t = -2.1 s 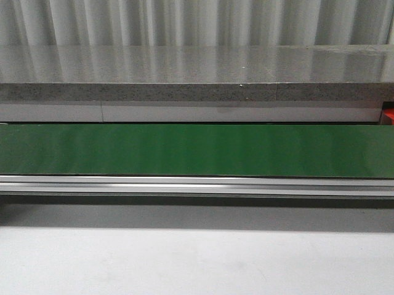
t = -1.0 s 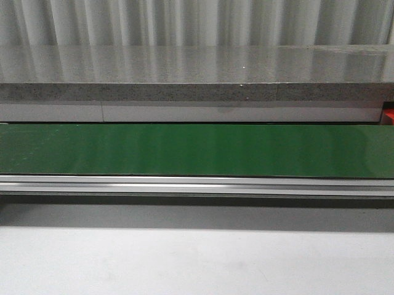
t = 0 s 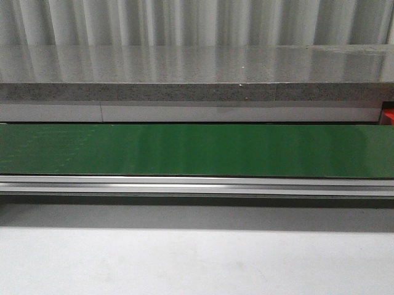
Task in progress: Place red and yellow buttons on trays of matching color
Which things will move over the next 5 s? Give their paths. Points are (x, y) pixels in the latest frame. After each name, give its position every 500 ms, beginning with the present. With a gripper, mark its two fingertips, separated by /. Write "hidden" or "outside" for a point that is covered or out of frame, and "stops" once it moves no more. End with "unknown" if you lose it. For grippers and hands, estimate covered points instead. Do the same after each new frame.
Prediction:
red mushroom push button: hidden hidden hidden hidden hidden hidden hidden hidden hidden (0, 128) (11, 124)

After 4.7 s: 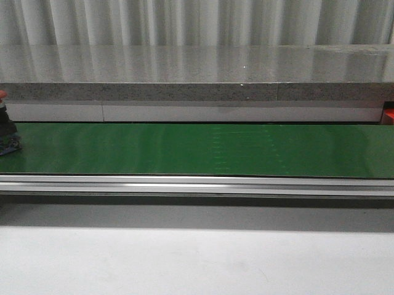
red mushroom push button: (2, 124) (17, 124) (34, 124) (56, 124) (78, 124) (99, 124) (120, 124) (142, 124) (164, 124) (187, 124) (210, 124)

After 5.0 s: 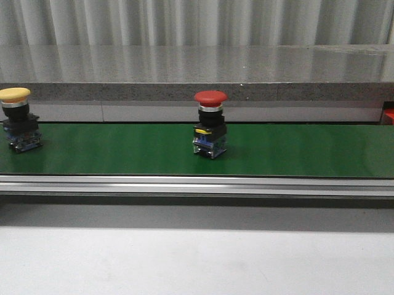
red mushroom push button: (210, 124) (233, 124) (256, 124) (277, 125) (301, 120) (323, 96) hidden hidden hidden hidden hidden
yellow mushroom push button: (20, 120) (41, 120) (62, 120) (81, 120) (103, 120) (124, 120) (147, 120) (169, 121) (191, 121) (212, 121) (233, 121)
robot's right gripper: outside outside outside (342, 71)/(388, 79) (285, 110)/(315, 112) (336, 64)/(356, 68) outside outside outside outside (349, 54)/(387, 61)

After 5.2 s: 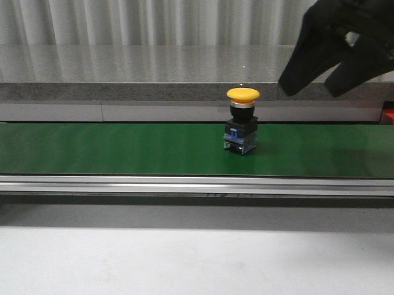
yellow mushroom push button: (241, 121) (264, 122) (297, 91) hidden hidden hidden hidden hidden hidden hidden hidden
robot's right gripper: (298, 83)/(333, 86) (251, 109)/(284, 108) (277, 85)/(295, 86) outside outside outside outside outside outside outside outside

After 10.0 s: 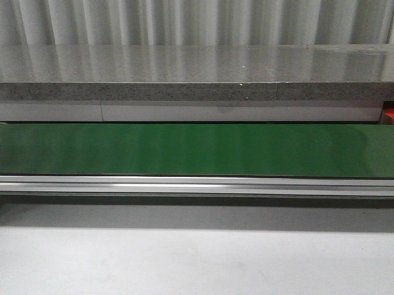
red mushroom push button: hidden hidden (2, 128) (14, 124) (35, 124) (56, 124) (79, 124) (102, 124) (125, 124) (147, 124) (160, 124)

